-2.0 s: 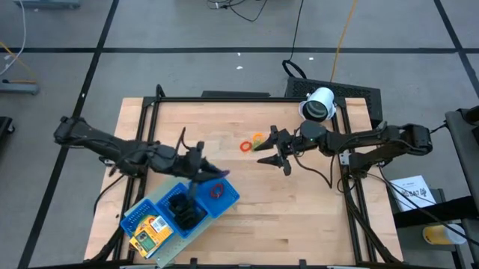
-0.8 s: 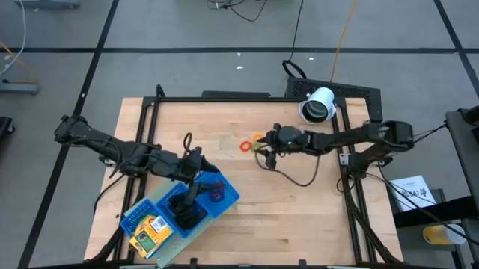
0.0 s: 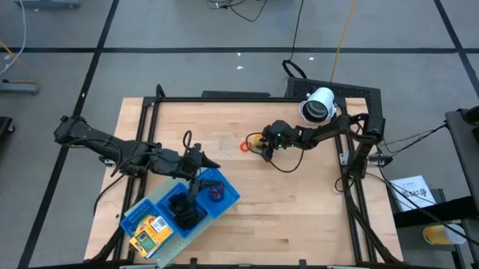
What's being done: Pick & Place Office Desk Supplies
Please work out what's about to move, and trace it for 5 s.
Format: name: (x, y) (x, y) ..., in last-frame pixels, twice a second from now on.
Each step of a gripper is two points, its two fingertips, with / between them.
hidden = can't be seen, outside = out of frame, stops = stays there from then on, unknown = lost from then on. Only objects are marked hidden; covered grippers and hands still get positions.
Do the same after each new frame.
green hair tie: (257, 146) (258, 146) (257, 145) (250, 148) (248, 151) (248, 154) (247, 156) (247, 156) (238, 162) (228, 180) (221, 199)
robot's left gripper: (221, 167)/(221, 183) (221, 167)/(221, 182) (221, 165)/(221, 180) (228, 155)/(231, 169) (243, 148)/(248, 162) (247, 144)/(253, 157) (249, 148)/(253, 161) (250, 154)/(251, 155) (248, 162)/(248, 163) (228, 185)/(228, 187) (224, 195)/(222, 202)
robot's right gripper: (257, 147)/(259, 141) (257, 144)/(257, 143) (252, 140)/(252, 139) (250, 144)/(250, 143) (248, 148)/(248, 147) (248, 152)/(248, 151) (248, 157)/(248, 156) (248, 157)/(248, 156) (257, 153)/(257, 144) (267, 148)/(268, 139) (267, 148)/(268, 139)

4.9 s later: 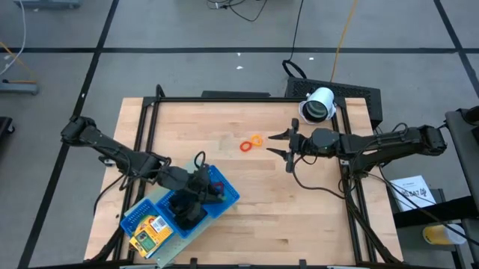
purple hair tie: hidden hidden (216, 195) (216, 195) (216, 195) (216, 195) (216, 195) (216, 195) (217, 194) (223, 188) (224, 186)
yellow hair tie: (256, 140) (256, 140) (256, 140) (256, 140) (257, 140) (260, 144) (254, 149) (247, 154) (246, 155) (245, 158) (245, 161)
dark red hair tie: (217, 189) (217, 189) (217, 189) (217, 189) (217, 189) (217, 189) (217, 189) (217, 189) (218, 188) (224, 182) (226, 181)
blue plastic basket: (214, 192) (214, 192) (214, 192) (214, 192) (214, 192) (214, 192) (214, 192) (214, 192) (215, 191) (221, 184) (224, 183)
robot's left gripper: (223, 197)/(223, 202) (221, 185)/(219, 197) (212, 161)/(213, 175) (214, 158)/(215, 171) (212, 153)/(214, 163) (212, 153)/(214, 163) (212, 148)/(214, 158) (220, 148)/(223, 158) (235, 150)/(239, 162) (241, 150)/(245, 162) (240, 153)/(243, 165)
robot's right gripper: (267, 148)/(268, 139) (265, 150)/(266, 140) (259, 145)/(262, 138) (255, 147)/(256, 141) (263, 151)/(264, 147) (264, 150)/(264, 150) (256, 151)/(256, 150) (252, 155)/(252, 155) (252, 157)/(252, 156) (252, 158)/(251, 158) (251, 164)/(251, 164)

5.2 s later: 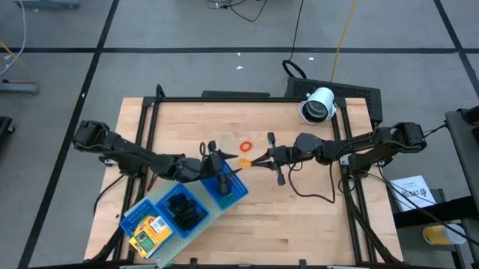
yellow hair tie: (245, 162) (245, 162) (244, 162) (242, 163) (238, 164) (234, 166) (215, 187) (215, 185) (216, 198) stops
robot's left gripper: (239, 159)/(242, 171) (228, 162)/(231, 175) (227, 160)/(230, 174) (232, 154)/(235, 167) (232, 150)/(235, 164) (233, 159)/(233, 161) (220, 179)/(220, 180) (216, 179)/(216, 187) (216, 175)/(216, 191) (214, 168)/(214, 185) (214, 166)/(215, 182)
robot's right gripper: (251, 164)/(251, 164) (251, 164)/(251, 164) (251, 163)/(251, 162) (250, 161)/(250, 161) (241, 163)/(241, 163) (240, 165)/(240, 163) (246, 162)/(245, 158) (246, 164)/(245, 159) (248, 169)/(247, 164) (237, 179)/(236, 174) (231, 185)/(230, 181)

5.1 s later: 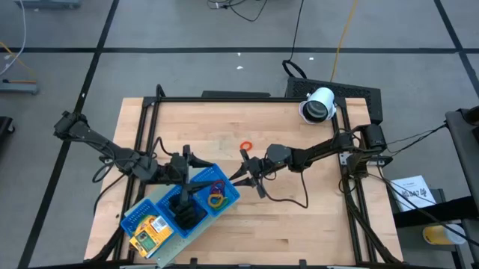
orange hair tie: (245, 146) (245, 146) (245, 146) (245, 146) (241, 140) (238, 150) (238, 155) (237, 156) (230, 166) (215, 189) (221, 191)
robot's left gripper: (214, 165)/(215, 182) (215, 164)/(215, 181) (215, 165)/(215, 182) (215, 164)/(215, 181) (216, 153)/(219, 169) (231, 150)/(233, 167) (235, 147)/(237, 161) (237, 152)/(237, 153) (231, 159)/(231, 159) (214, 185)/(214, 185) (214, 179)/(212, 191)
robot's right gripper: (231, 185)/(230, 181) (236, 169)/(235, 165) (245, 157)/(245, 148) (249, 151)/(249, 150) (241, 142)/(241, 142) (242, 153)/(241, 152) (242, 156)/(241, 155) (242, 156)/(241, 156) (249, 154)/(246, 145) (259, 151)/(256, 141) (259, 151)/(257, 141)

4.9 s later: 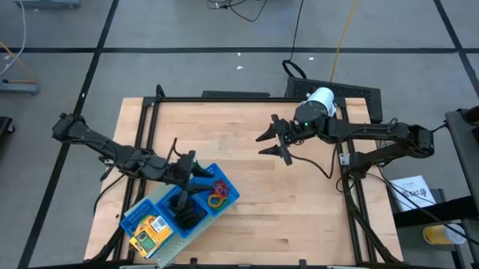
robot's left gripper: (215, 177)/(214, 188) (178, 164)/(169, 181) (178, 151)/(176, 168) (170, 124)/(177, 133) (166, 119)/(176, 125) stops
robot's right gripper: (259, 151)/(256, 141) (280, 142)/(279, 131) (295, 142)/(296, 131) (299, 143)/(301, 133) (299, 146)/(301, 136) stops

